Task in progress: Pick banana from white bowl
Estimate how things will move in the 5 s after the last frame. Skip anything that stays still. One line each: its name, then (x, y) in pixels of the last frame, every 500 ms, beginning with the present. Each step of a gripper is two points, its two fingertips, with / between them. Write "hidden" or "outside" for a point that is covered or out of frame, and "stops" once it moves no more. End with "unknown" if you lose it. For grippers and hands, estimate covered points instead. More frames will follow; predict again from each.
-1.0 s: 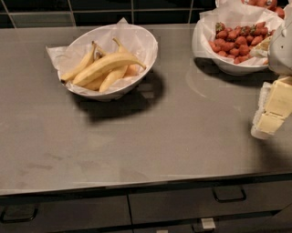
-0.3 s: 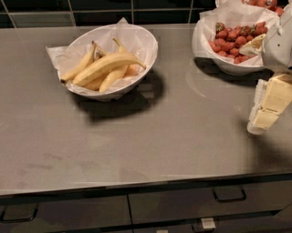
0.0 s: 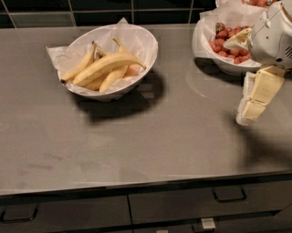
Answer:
robot gripper: (224, 46)/(242, 122) (210, 38)/(231, 113) (207, 35)/(228, 111) (176, 24)/(204, 93) (161, 19)/(190, 85) (153, 17)/(182, 82) (140, 17)/(169, 80) (124, 19)/(155, 77) (109, 20)/(141, 75) (103, 24)/(132, 74) (97, 28)/(123, 74)

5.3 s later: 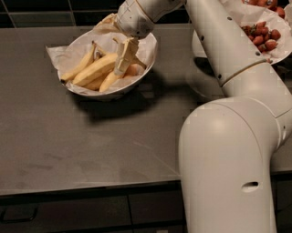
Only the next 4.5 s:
long yellow banana: (106, 65) (106, 65) (106, 65) (107, 64) (108, 61) (110, 57) (111, 53) (114, 46) (122, 53) (128, 62)
robot gripper: (94, 30)/(118, 73) (95, 33)/(117, 76) (96, 37)/(120, 81) (96, 51)/(110, 74) (98, 53)/(107, 69) (101, 48)/(108, 64) (103, 44)/(109, 59) (106, 34)/(113, 52) (113, 40)/(120, 59) (120, 48)/(125, 68)

